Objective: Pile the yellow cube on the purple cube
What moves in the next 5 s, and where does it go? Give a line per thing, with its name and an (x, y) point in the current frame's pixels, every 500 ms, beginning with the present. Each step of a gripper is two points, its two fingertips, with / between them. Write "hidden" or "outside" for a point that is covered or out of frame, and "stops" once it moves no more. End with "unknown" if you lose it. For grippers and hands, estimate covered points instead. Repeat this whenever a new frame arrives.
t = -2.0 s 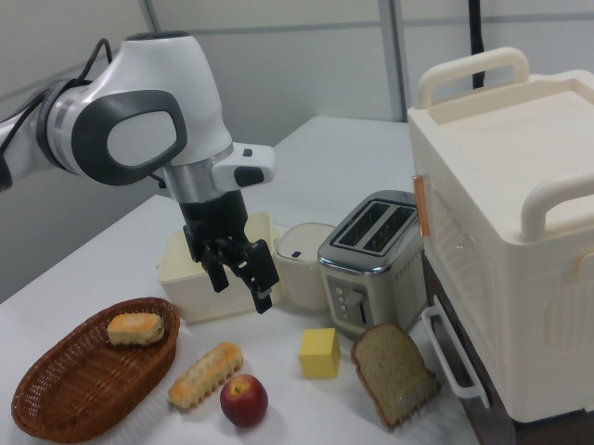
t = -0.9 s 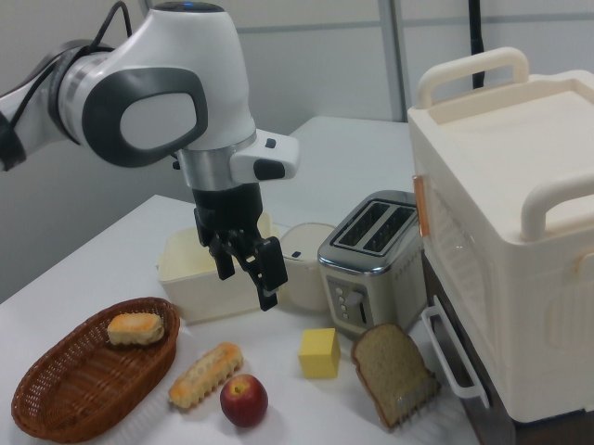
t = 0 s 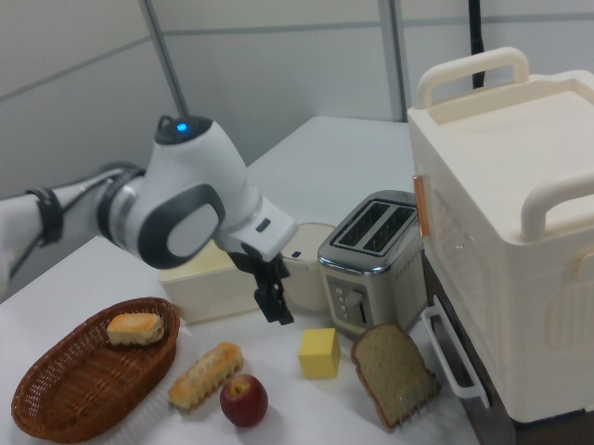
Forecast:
yellow cube: (319, 353) (319, 353) (319, 353) (319, 353) (319, 353) (319, 353) (319, 353) (316, 350) (308, 345) (286, 356) (319, 388)
gripper: (289, 321)/(287, 279) (308, 329)/(312, 288) (311, 341)/(313, 301) (312, 348)/(313, 309) (318, 354)/(317, 316) (320, 359)/(319, 321) (320, 363)/(319, 326) (322, 362)/(321, 338) (307, 351)/(303, 331) (292, 361)/(280, 344) (326, 417)/(305, 391)

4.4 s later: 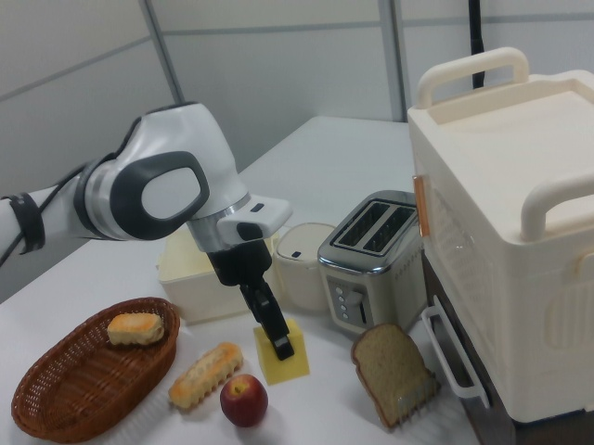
yellow cube: (281, 351) (314, 383) (346, 415) (377, 443) hidden hidden hidden hidden hidden hidden hidden
gripper: (289, 357)/(278, 339) (316, 406)/(296, 381) outside/(358, 431) outside outside outside outside outside outside outside outside

